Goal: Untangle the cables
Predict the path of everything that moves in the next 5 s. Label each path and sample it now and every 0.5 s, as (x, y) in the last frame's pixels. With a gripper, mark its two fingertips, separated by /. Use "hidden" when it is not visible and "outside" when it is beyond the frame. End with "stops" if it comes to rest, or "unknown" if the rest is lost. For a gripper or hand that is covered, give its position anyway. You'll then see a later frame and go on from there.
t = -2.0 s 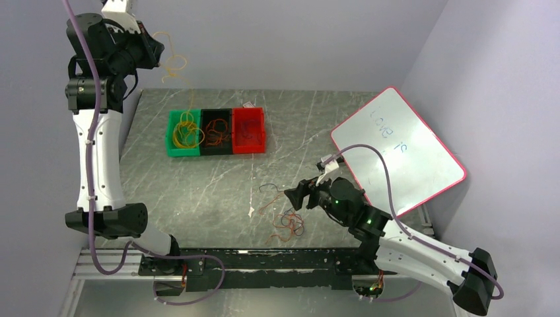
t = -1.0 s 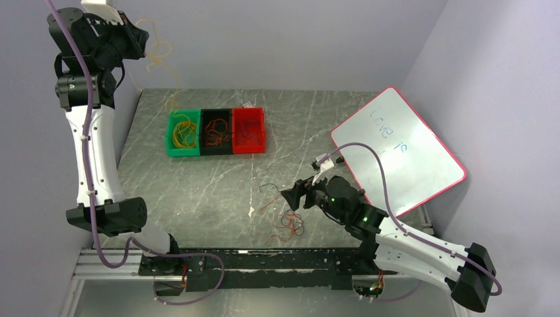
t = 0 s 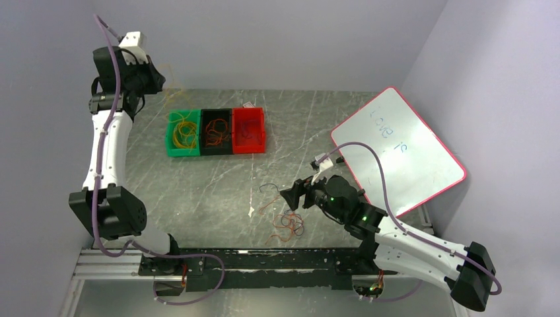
yellow cable: (178, 109) (184, 128) (184, 131) (185, 132) stops
robot's left gripper: (164, 78)/(164, 78) (172, 108)/(172, 108) (177, 119)/(177, 119) (183, 130)/(183, 130) (190, 138)/(191, 138) (182, 132)/(189, 130) (174, 127)/(188, 123) (185, 114)/(200, 112) (198, 121)/(211, 121) (196, 122)/(205, 122) (197, 122)/(197, 122)

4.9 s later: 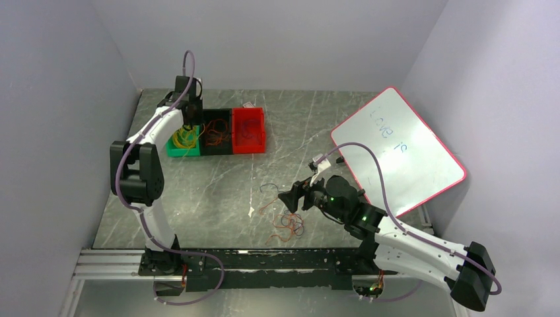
robot's left gripper: (198, 122)/(199, 122) (189, 121)/(197, 121) (197, 124)/(211, 125) (199, 126)/(208, 127) (201, 126)/(204, 127) (194, 126)/(195, 126) (189, 126)/(189, 126) (193, 135)/(194, 135) (185, 121)/(194, 121) (180, 130)/(190, 128) (175, 161)/(185, 157)

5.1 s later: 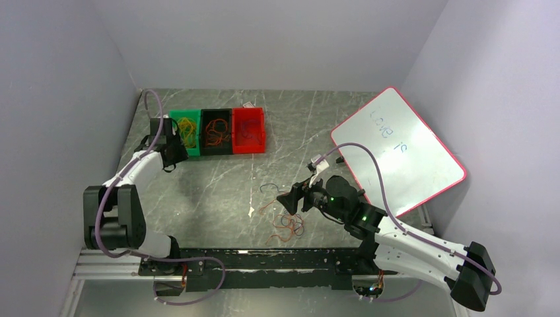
robot's left gripper: (174, 160)/(184, 156) (175, 144)/(183, 142) (178, 144)/(185, 142) (181, 144)/(183, 143) (177, 137)/(184, 136) (180, 142)/(187, 142) (181, 146)/(187, 146) (184, 146)/(185, 146) (185, 141)/(185, 141) (187, 124)/(187, 124) (189, 131)/(189, 131)

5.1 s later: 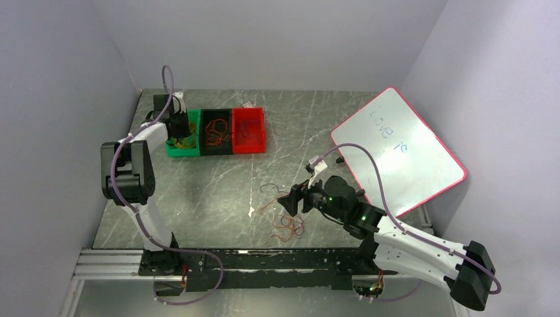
orange cable: (285, 222) (285, 222) (285, 222) (285, 222) (285, 222) (285, 222) (285, 222) (283, 222) (282, 220) (280, 208) (280, 193)
dark purple cable: (288, 214) (288, 214) (288, 214) (288, 214) (288, 214) (288, 214) (288, 214) (286, 213) (284, 211) (282, 206) (280, 193)
robot's left gripper: (189, 133)/(190, 133) (185, 132)/(191, 132) (172, 118)/(183, 116) (171, 122)/(183, 120) (186, 151)/(199, 149) (184, 153)/(197, 152) (183, 155)/(197, 155) (184, 155)/(198, 155) (184, 154)/(198, 155) (193, 153)/(205, 155) (235, 167)/(244, 173)
robot's right gripper: (278, 198)/(294, 187) (278, 198)/(294, 187) (278, 198)/(294, 188) (287, 191)/(305, 185) (283, 194)/(302, 186) (269, 195)/(287, 191) (269, 198)/(283, 199) (272, 196)/(279, 197) (269, 191)/(269, 191) (267, 174)/(267, 174) (272, 151)/(272, 151)

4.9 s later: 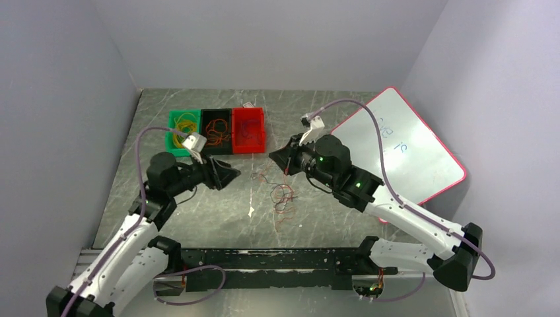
orange cable: (280, 194) (282, 189) (282, 190) (289, 167) (300, 150) (317, 136) (337, 127) (356, 126) (376, 124) (411, 130) (459, 179)
dark purple cable: (280, 193) (283, 195) (283, 197) (287, 199) (289, 214) (300, 211) (301, 207) (300, 206) (297, 203) (284, 192) (275, 188)
robot's left gripper: (230, 165)/(239, 171) (271, 176)/(279, 183) (293, 168)/(301, 176) (305, 186)/(309, 190) (299, 201)/(302, 204) (293, 209)/(296, 212) (290, 212)/(292, 215) (290, 213)/(292, 214) (290, 212)/(290, 213) (267, 200)/(267, 200) (259, 196)/(261, 195)
robot's right gripper: (271, 154)/(271, 154) (279, 139)/(279, 139) (278, 138)/(278, 138) (282, 117)/(282, 117) (299, 75)/(299, 75) (332, 31)/(332, 31) outside outside outside outside outside

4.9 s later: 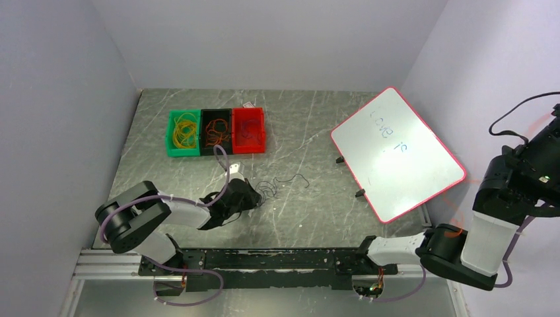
orange cable: (468, 186) (388, 130) (334, 116) (316, 121) (309, 118) (320, 130) (327, 138) (311, 122) (313, 125) (319, 131) (312, 126)
robot's left gripper: (259, 195)/(260, 195) (263, 198)/(275, 203) (249, 184)/(267, 193) (265, 156)/(282, 175) (297, 140)/(311, 164) (314, 138)/(325, 156) (315, 138)/(326, 157) (316, 147)/(325, 167) (320, 140)/(330, 160) (327, 141)/(335, 161) (327, 144)/(334, 162)
robot's right gripper: outside outside (368, 5)/(368, 5) (321, 28)/(321, 28) (318, 32)/(318, 32) (318, 32)/(318, 32) (318, 33)/(318, 33) (313, 34)/(313, 34) stops

